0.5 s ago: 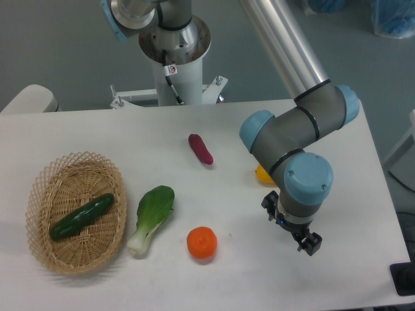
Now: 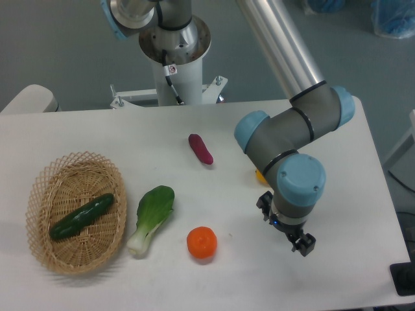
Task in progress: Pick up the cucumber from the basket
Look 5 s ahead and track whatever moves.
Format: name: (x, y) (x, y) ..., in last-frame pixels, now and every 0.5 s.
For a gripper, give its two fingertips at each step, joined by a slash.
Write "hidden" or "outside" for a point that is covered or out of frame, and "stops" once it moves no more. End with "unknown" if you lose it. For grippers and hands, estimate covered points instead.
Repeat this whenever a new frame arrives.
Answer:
dark green cucumber: (82, 216) (82, 216) (82, 216) (82, 216) (82, 216) (81, 217) (78, 217) (78, 220) (98, 234) (175, 231) (250, 229)
gripper: (297, 248)/(270, 220) (275, 250)/(250, 221) (219, 251)/(190, 226) (150, 225)/(126, 198) (100, 217)/(78, 191) (97, 224)/(72, 202) (83, 216)/(82, 215) (78, 214)/(78, 214) (101, 232)/(101, 232) (177, 229)/(177, 229) (254, 225)/(254, 225)

